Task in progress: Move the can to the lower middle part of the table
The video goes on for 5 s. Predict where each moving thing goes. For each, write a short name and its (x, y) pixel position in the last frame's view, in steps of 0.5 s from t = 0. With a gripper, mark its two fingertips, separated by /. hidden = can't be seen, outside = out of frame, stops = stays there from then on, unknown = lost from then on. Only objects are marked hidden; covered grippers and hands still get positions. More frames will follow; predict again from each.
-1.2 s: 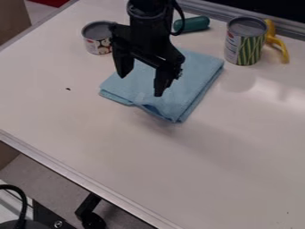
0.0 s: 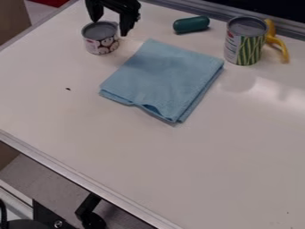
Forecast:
mushroom can: (100, 37) (100, 37) (100, 37) (100, 37) (98, 42) (94, 50) (85, 63) (73, 82) (60, 104) (56, 115) (56, 116)
black robot gripper: (95, 22)/(123, 36) (98, 12)/(126, 23) (95, 12)/(121, 21) (97, 16)/(121, 24) (95, 27)/(120, 37) (91, 40)/(115, 51) (82, 52)/(107, 64) (71, 69)/(97, 83) (59, 89)/(85, 104) (60, 93)/(89, 107) (72, 78)/(103, 92)

